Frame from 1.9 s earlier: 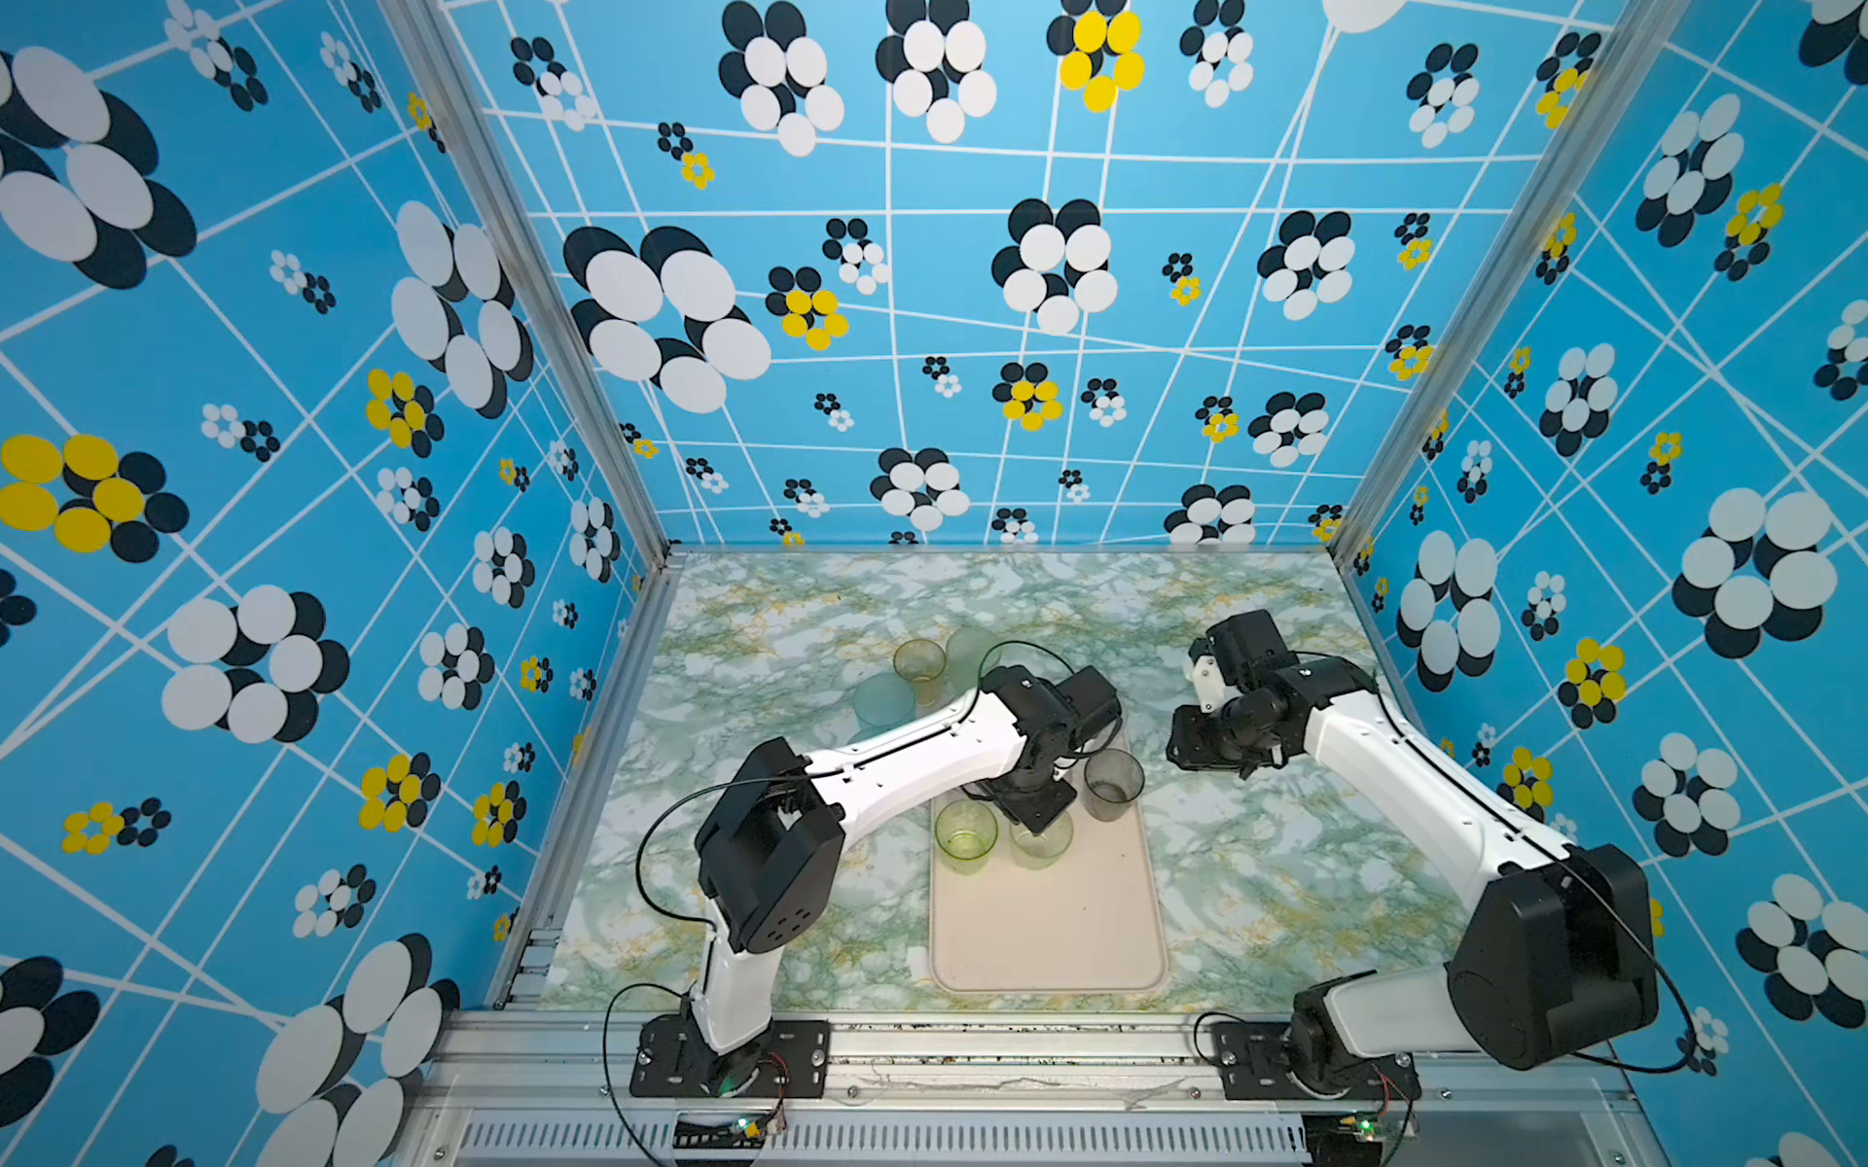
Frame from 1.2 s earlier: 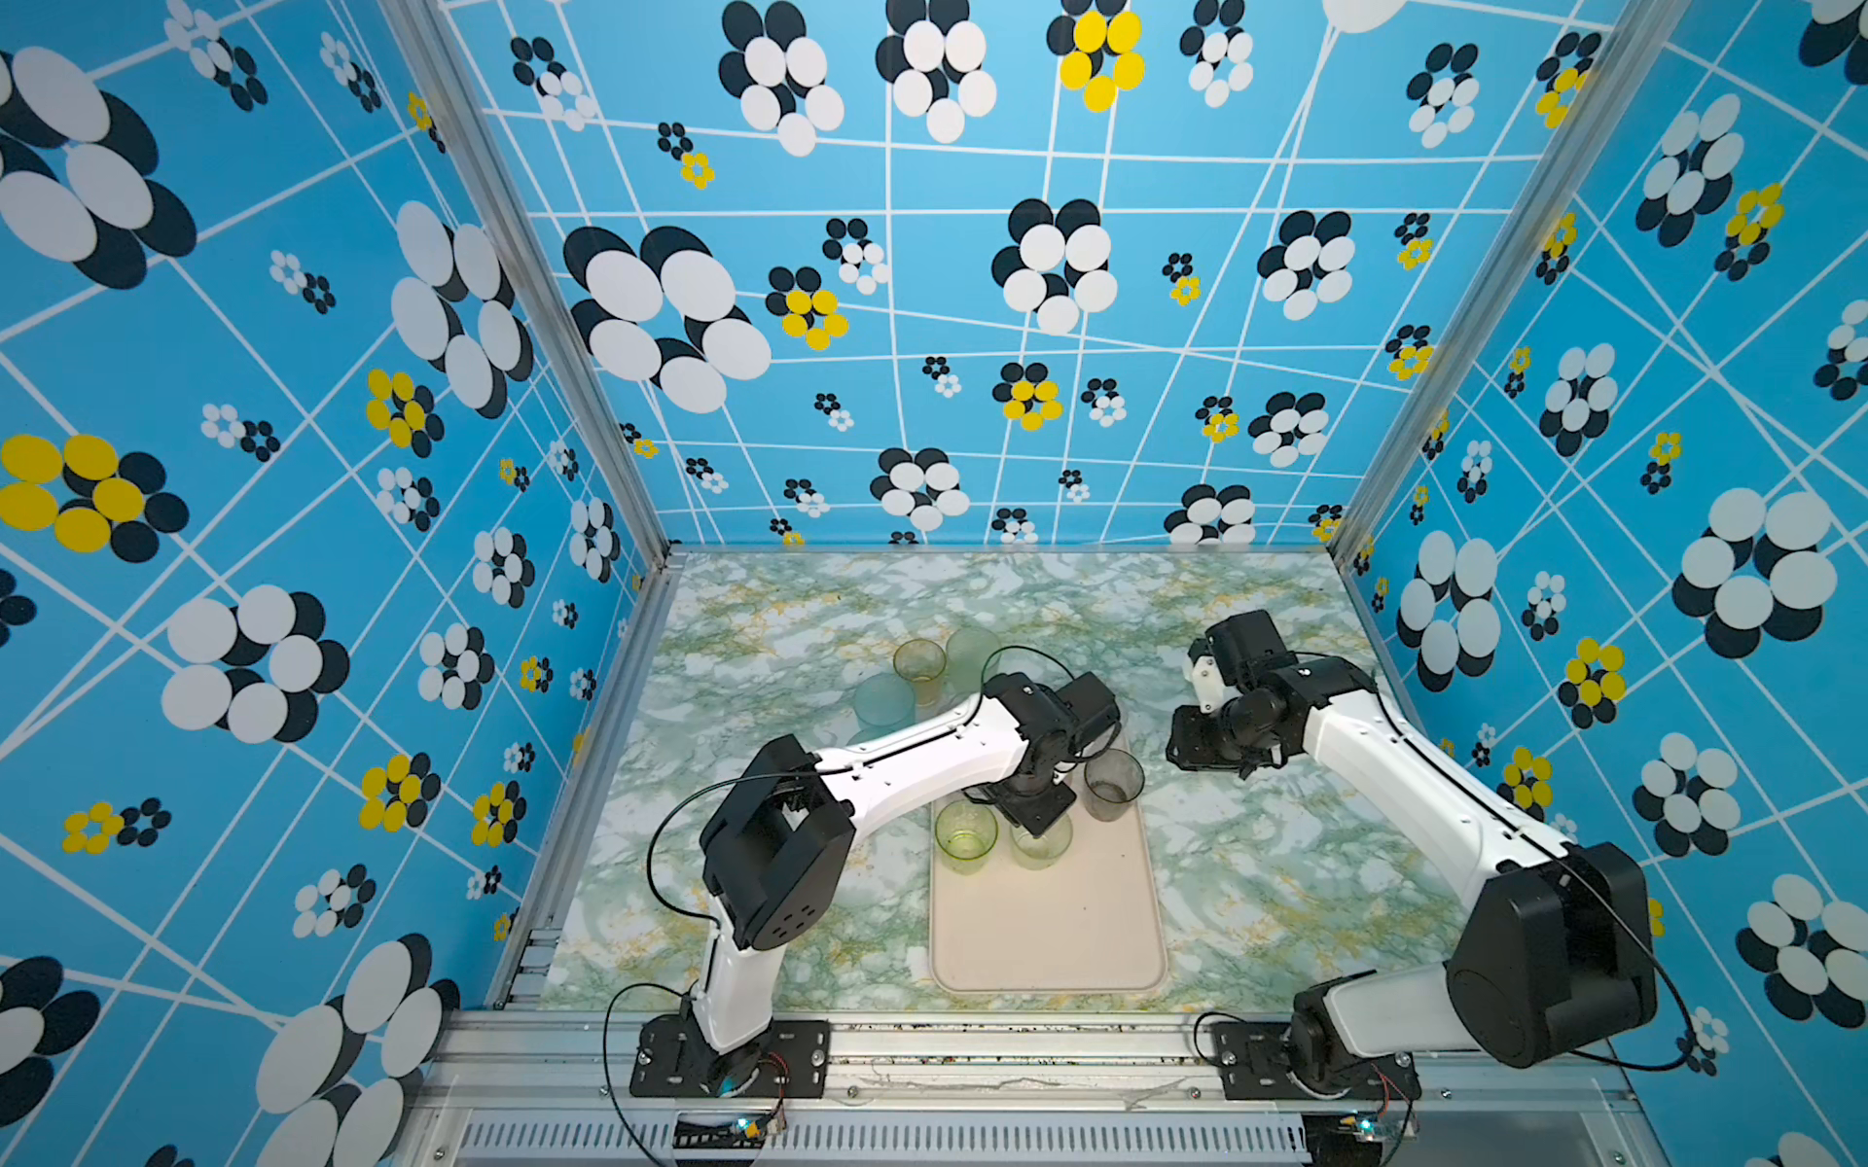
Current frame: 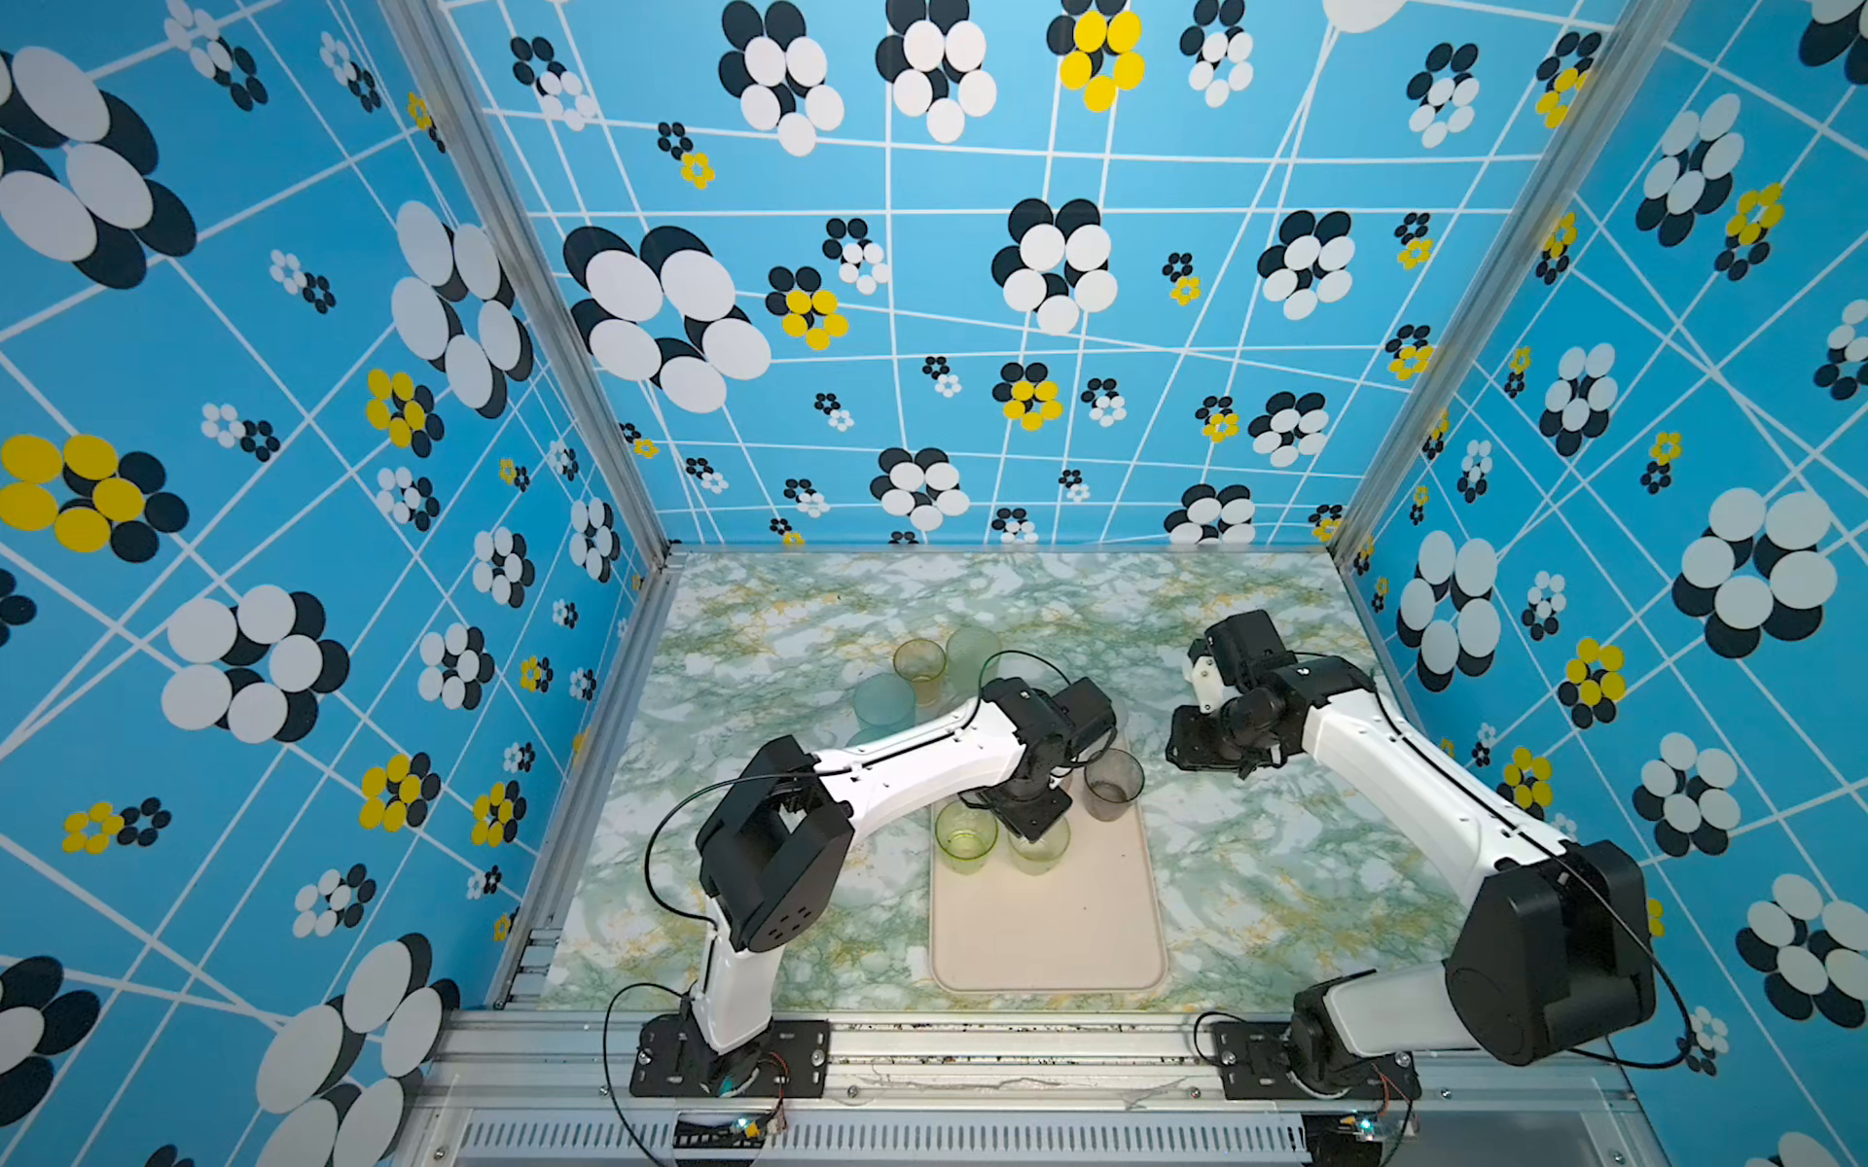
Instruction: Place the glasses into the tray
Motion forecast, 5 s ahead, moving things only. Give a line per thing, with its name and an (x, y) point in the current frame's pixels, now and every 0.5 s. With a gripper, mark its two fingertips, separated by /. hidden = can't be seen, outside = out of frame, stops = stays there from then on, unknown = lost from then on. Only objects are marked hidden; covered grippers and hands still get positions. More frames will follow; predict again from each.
robot's left gripper: (1012, 811)/(1023, 823) (1015, 784)/(1027, 795) (942, 647)/(956, 652) (809, 663)/(824, 661) (795, 664)/(812, 661) (772, 666)/(793, 662) stops
robot's right gripper: (1168, 756)/(1198, 757) (1168, 756)/(1198, 757) (1169, 757)/(1198, 759) (1138, 726)/(1168, 727) (1063, 641)/(1092, 640) (1010, 631)/(1036, 628) (1007, 639)/(1026, 636) (997, 642)/(1016, 640) (989, 644)/(1006, 642) stops

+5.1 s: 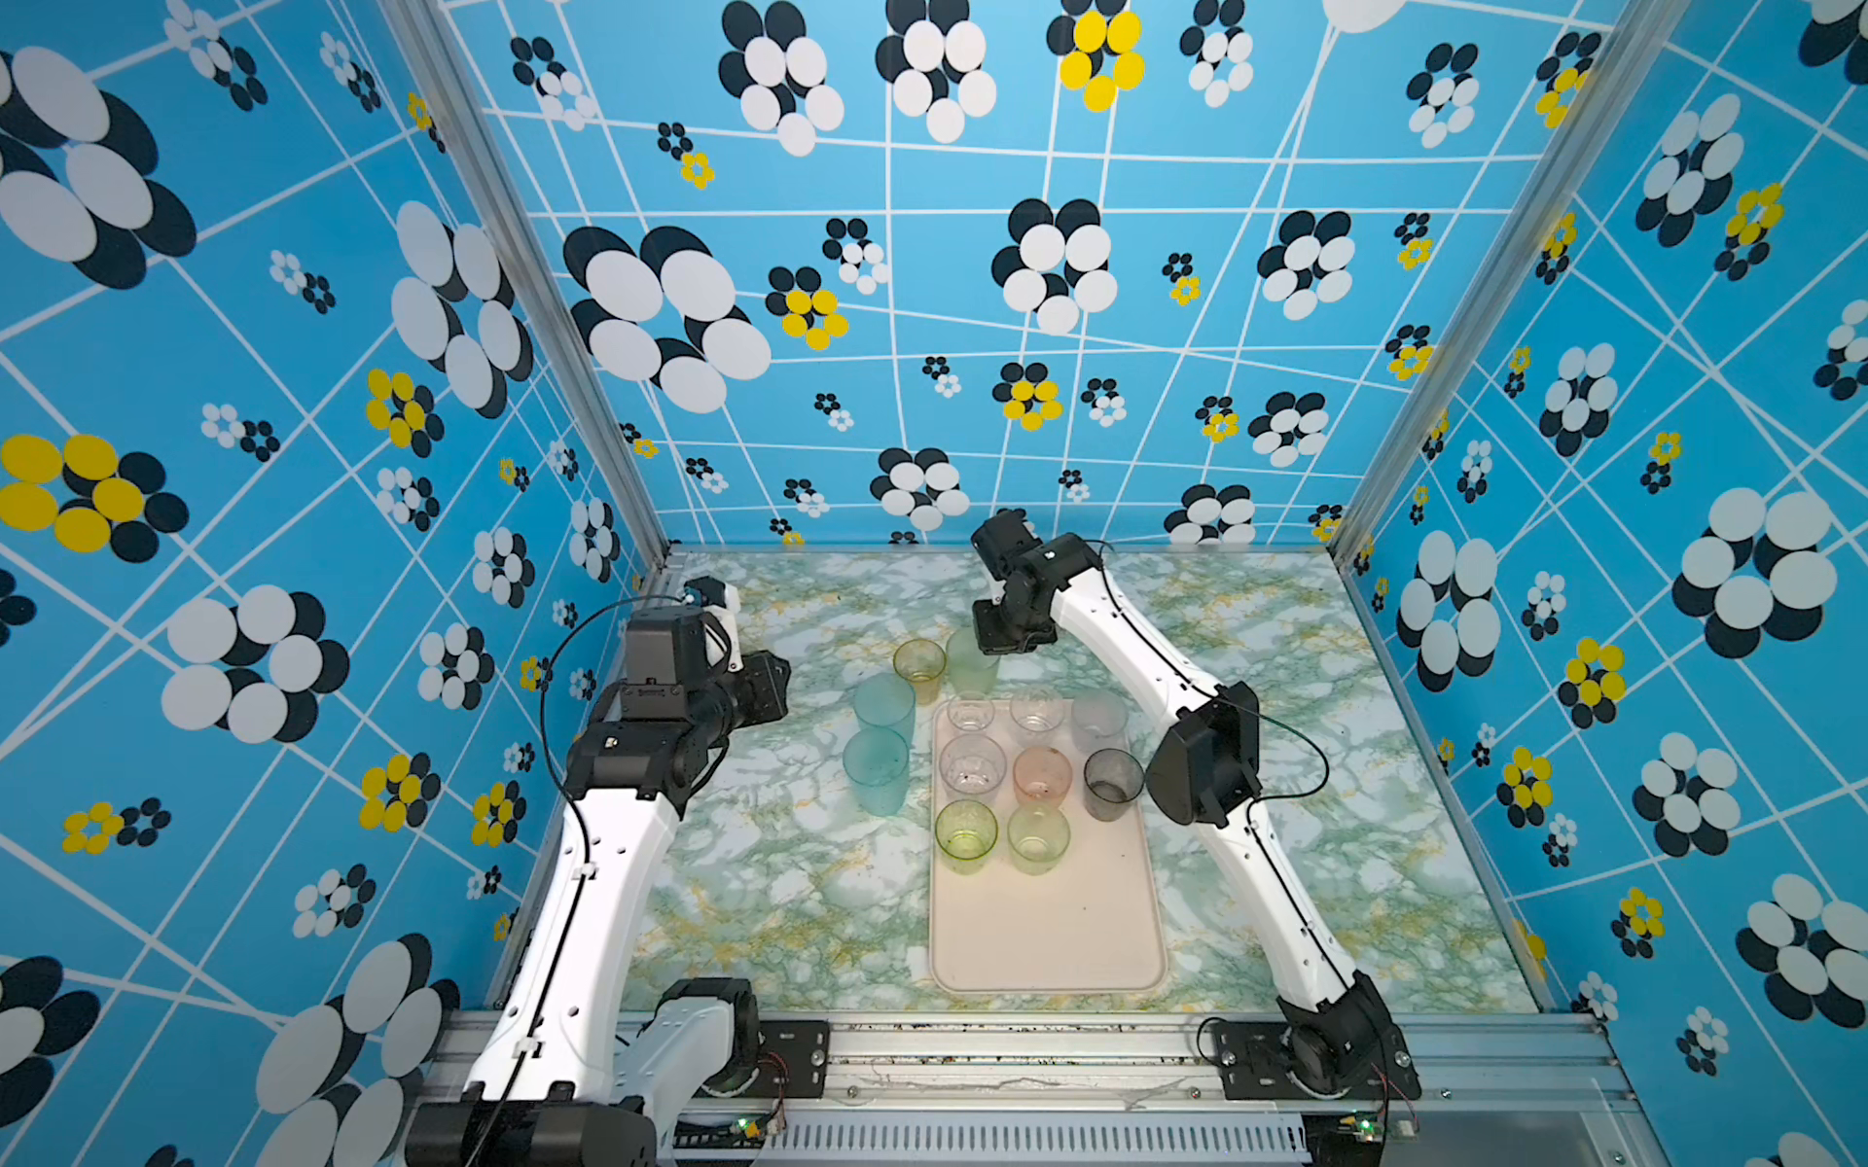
frosted pale green glass: (972, 662) (976, 649) (989, 628) (1056, 617) (1134, 740) (1131, 812) (1121, 835) stops
robot's left gripper: (766, 672)/(788, 667) (768, 672)/(789, 667) (772, 689)/(793, 684) (777, 690)/(799, 686) (788, 687)/(810, 684) (807, 684)/(830, 682) stops
robot's right gripper: (994, 646)/(1001, 646) (1000, 643)/(1002, 643) (1010, 607)/(1012, 607) (1089, 600)/(1091, 600) (1190, 743)/(1192, 742) (1171, 826)/(1172, 826) (1154, 826)/(1156, 826) (1144, 833)/(1145, 833) stops

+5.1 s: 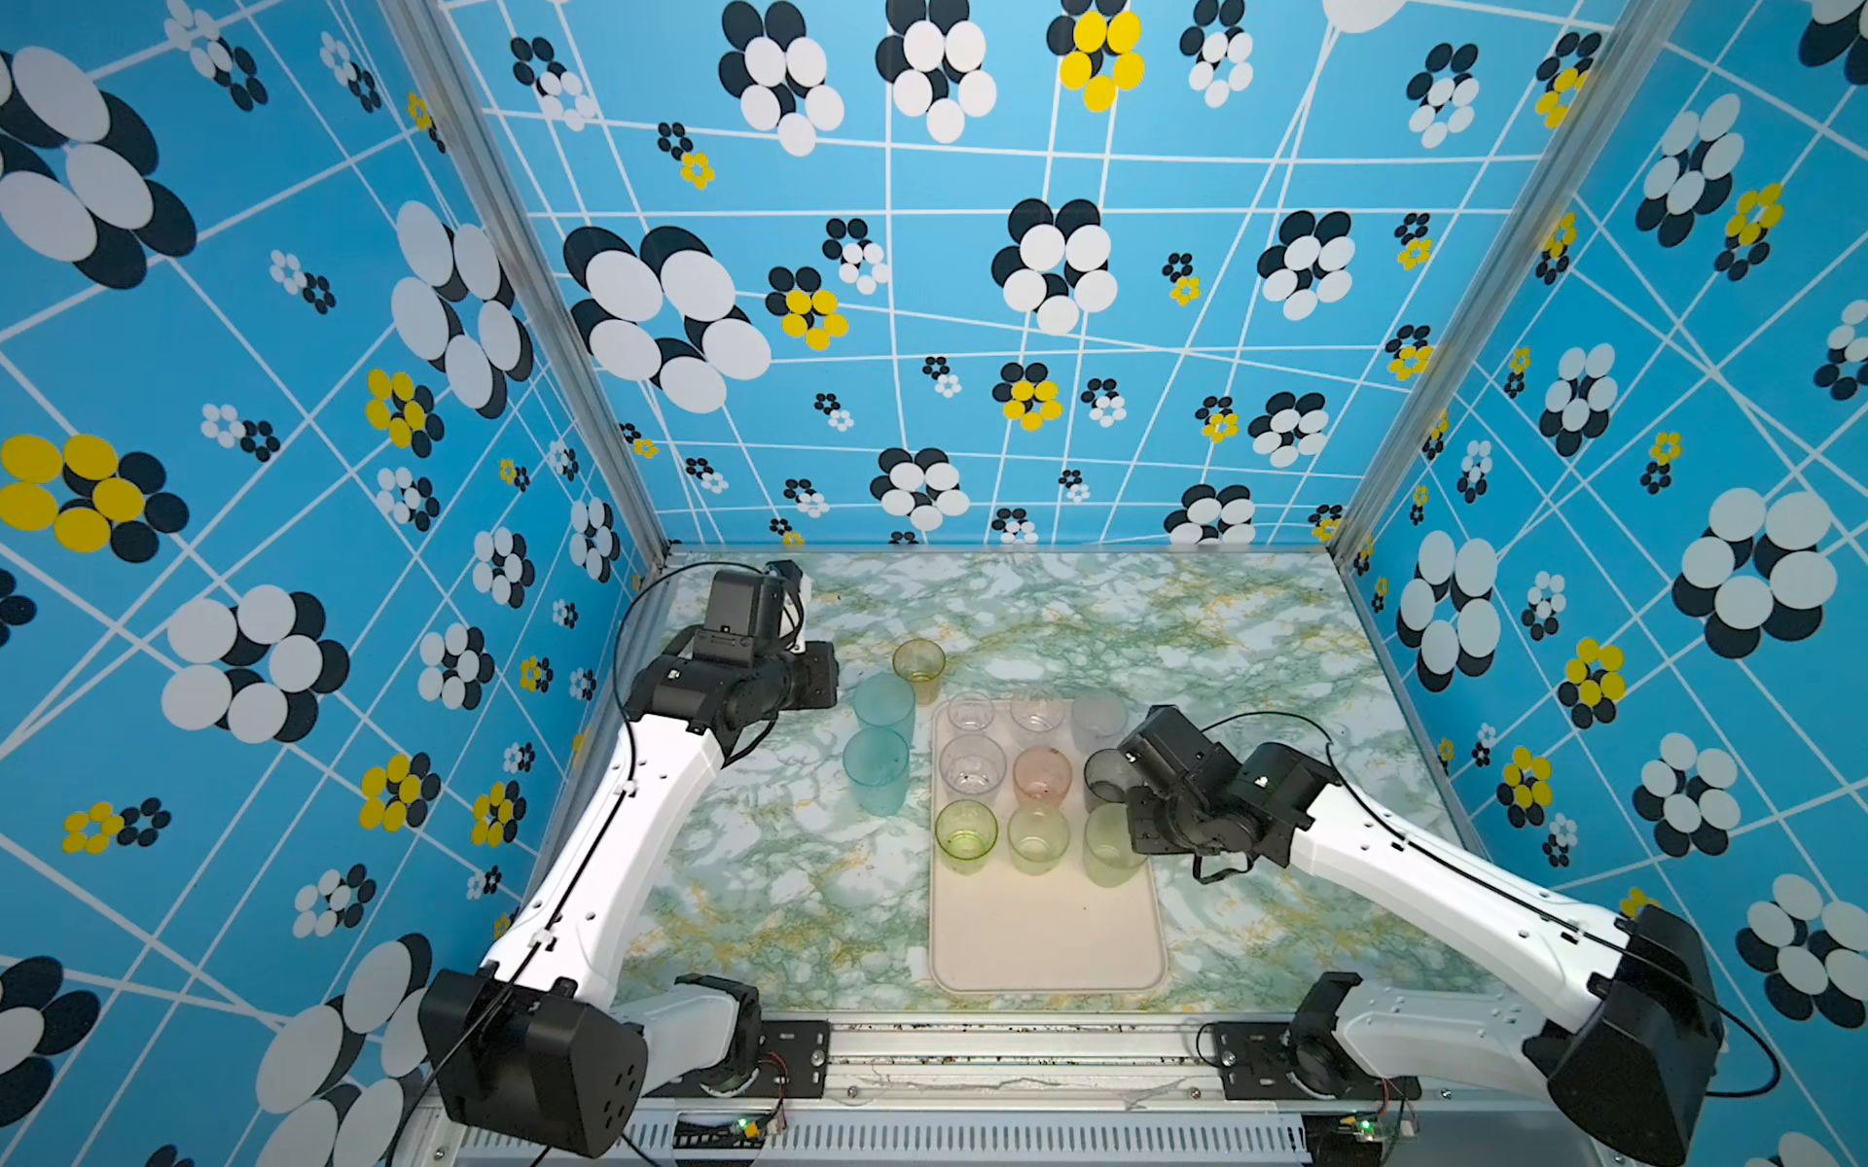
amber glass: (919, 668) (919, 668) (919, 668) (919, 668) (919, 668) (919, 668) (919, 668) (919, 668) (922, 661) (924, 642) (943, 623)
robot's left gripper: (815, 670)/(838, 669) (848, 629)/(866, 630) (870, 629)/(888, 631) (886, 643)/(903, 646) (892, 636)/(909, 640) (894, 644)/(910, 648) (896, 653)/(908, 656) (901, 655)/(905, 656) (904, 654)/(906, 654) (904, 641)/(906, 641) (910, 592)/(912, 592)
robot's right gripper: (1137, 823)/(1161, 822) (1157, 764)/(1187, 764) (1138, 741)/(1167, 740) stops

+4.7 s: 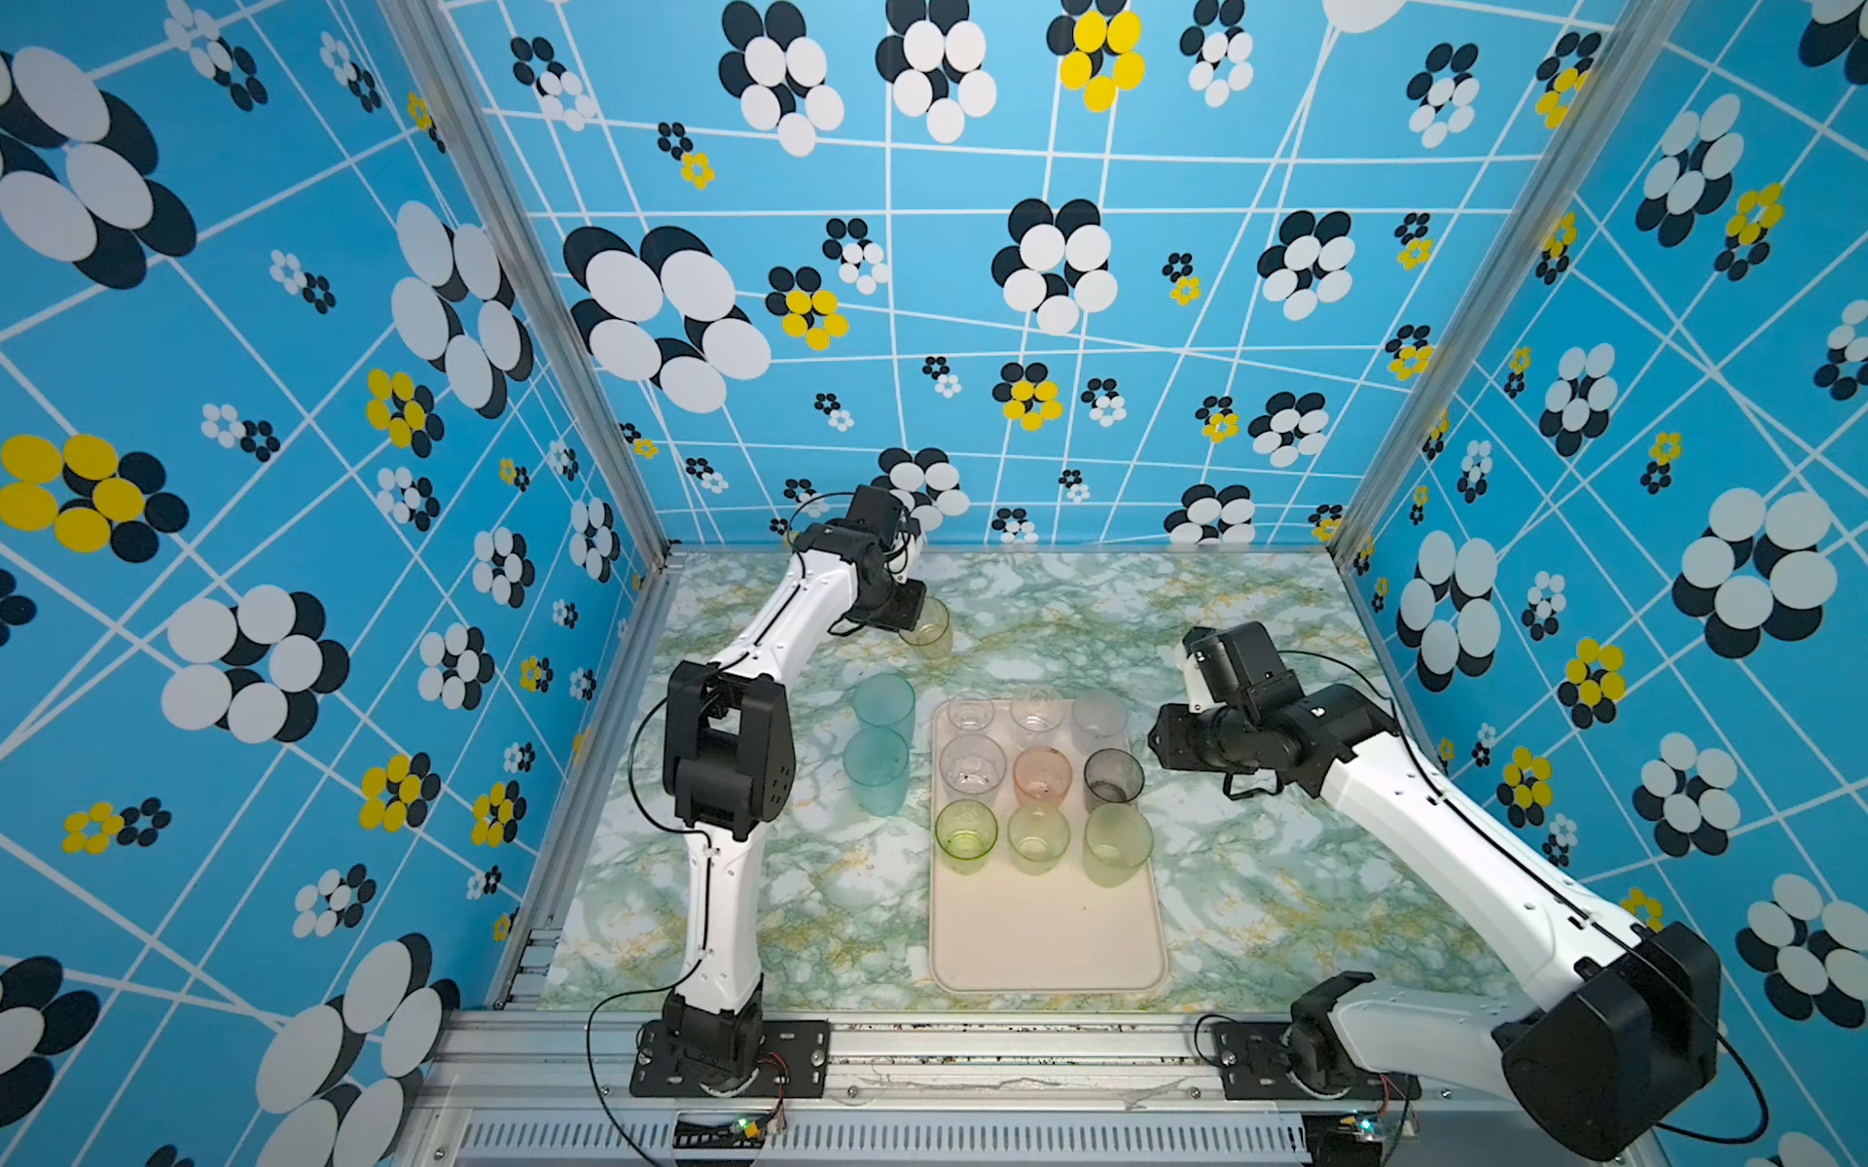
amber glass: (925, 627) (958, 618) (975, 736) (1034, 882) (1098, 943) (1125, 956) stops
robot's left gripper: (906, 619)/(908, 619) (922, 572)/(924, 573) (957, 707)/(959, 710) (1027, 848)/(1029, 851) (1089, 907)/(1090, 910) (1116, 922)/(1117, 925) (1123, 915)/(1124, 918) stops
robot's right gripper: (1151, 740)/(1178, 742) (1154, 739)/(1182, 741) (1164, 729)/(1192, 733) (1172, 721)/(1200, 725) (1175, 718)/(1203, 723) (1197, 710)/(1226, 716) stops

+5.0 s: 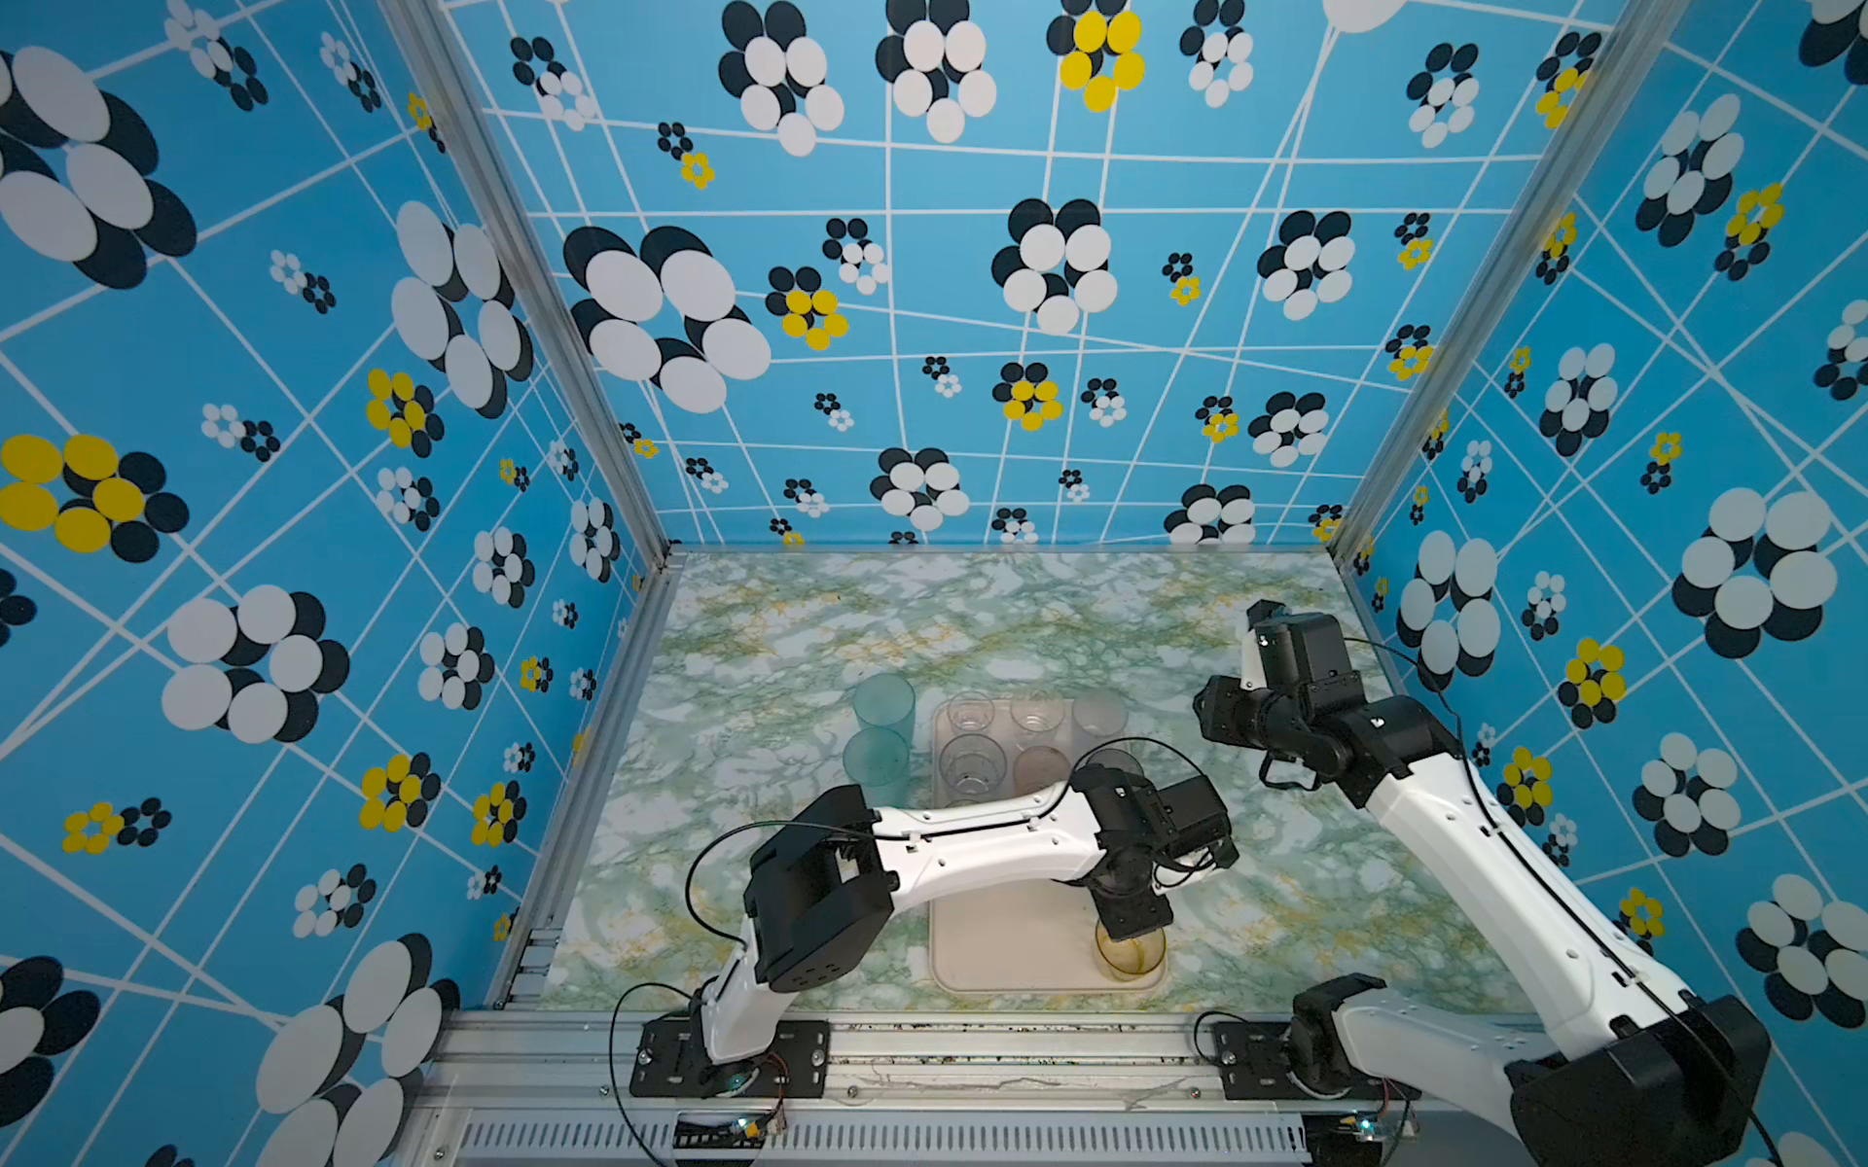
robot's left gripper: (1127, 902)/(1134, 919) (1133, 904)/(1140, 921) (1148, 873)/(1154, 892) (1059, 707)/(1075, 727) (812, 650)/(840, 655) (772, 682)/(799, 681) (774, 689)/(801, 687) (765, 692)/(794, 690) stops
robot's right gripper: (1196, 702)/(1225, 707) (1196, 706)/(1224, 710) (1196, 710)/(1225, 714) (1198, 715)/(1227, 719) (1142, 704)/(1171, 701) (980, 687)/(998, 680) (902, 667)/(917, 661) (905, 681)/(916, 676) stops

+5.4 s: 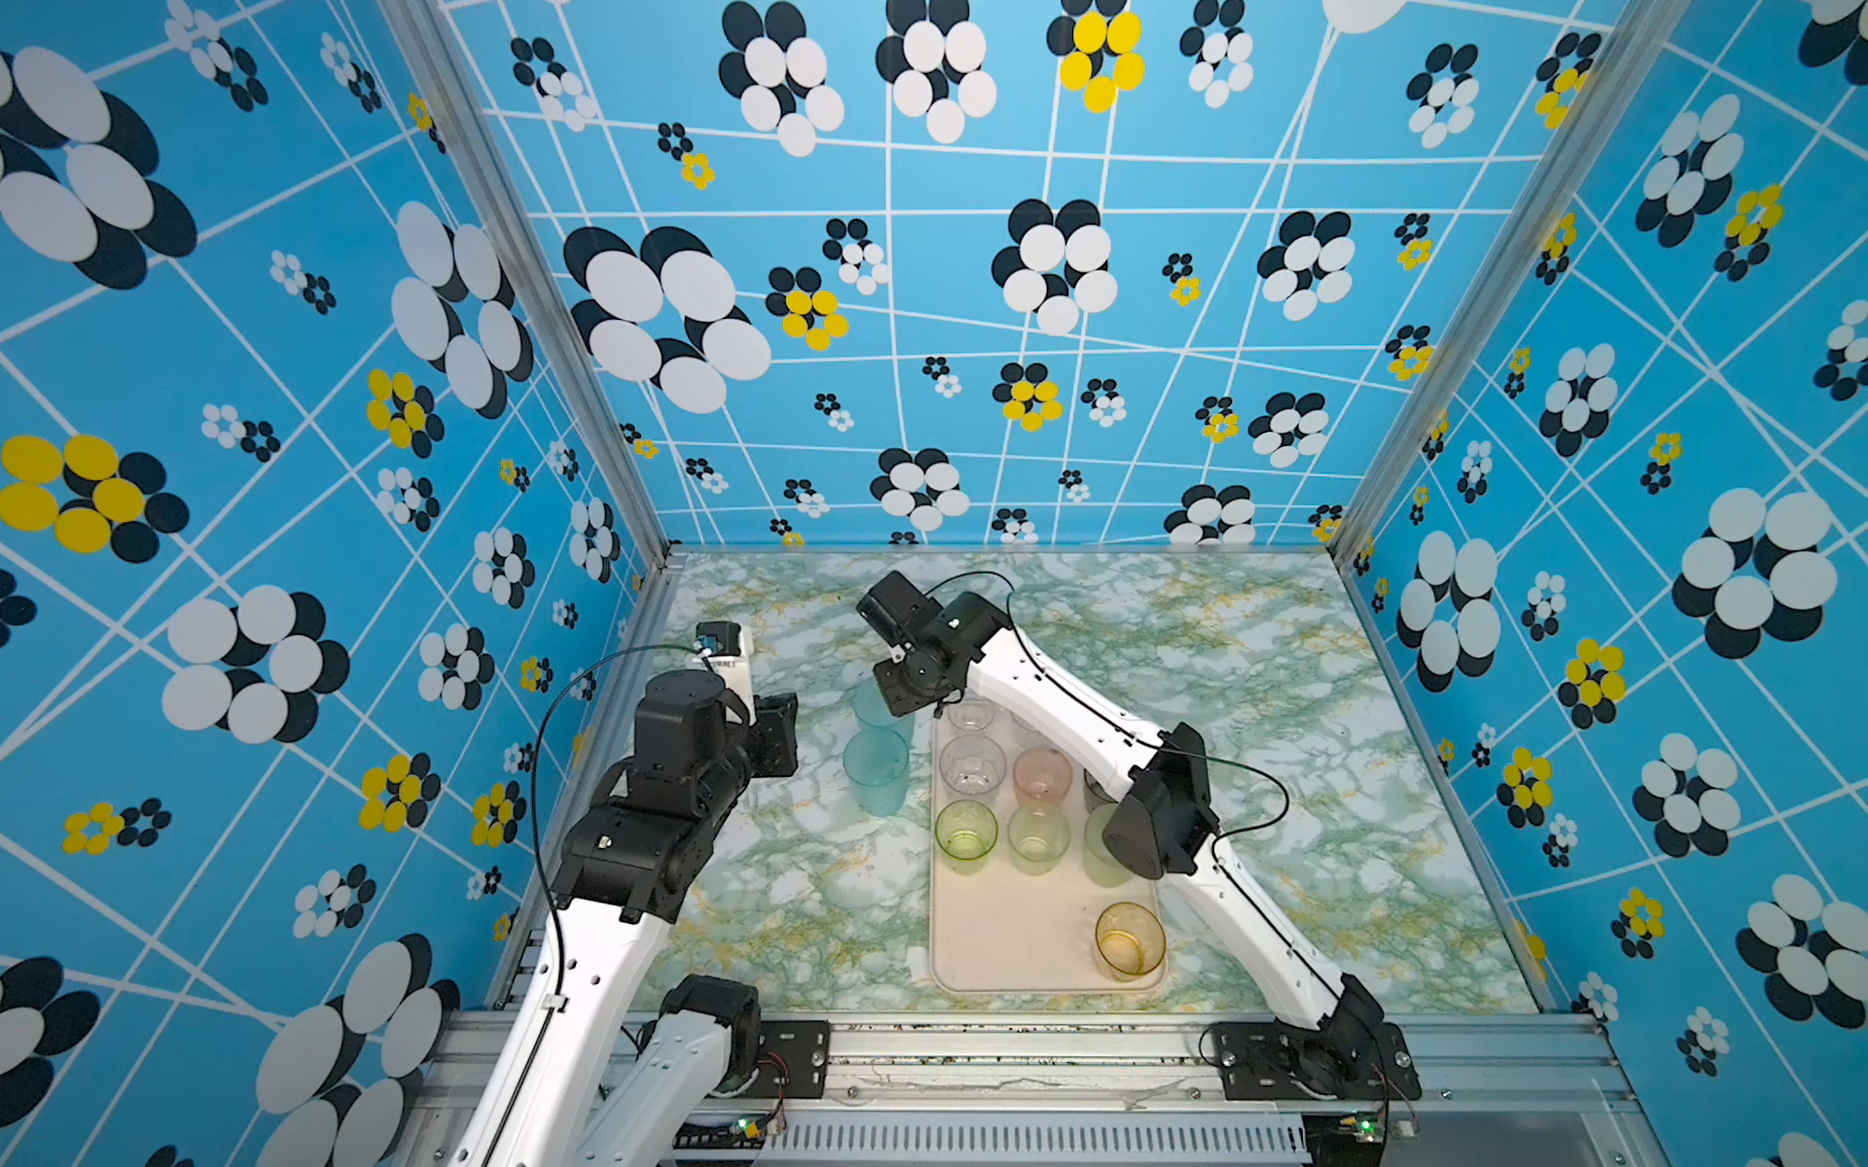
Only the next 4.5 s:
frosted teal glass: (884, 712) (882, 712) (879, 704) (886, 690) (920, 669) (995, 705) (1026, 804) (1046, 900) (1050, 909) (1051, 914)
robot's right gripper: (906, 690)/(911, 688) (908, 687)/(910, 686) (902, 678)/(904, 678) (908, 662)/(910, 661) (941, 637)/(943, 637) (1028, 662)/(1030, 661) (1050, 805)/(1051, 804) (1072, 870)/(1073, 869) (1076, 881)/(1077, 879) (1075, 885)/(1076, 884)

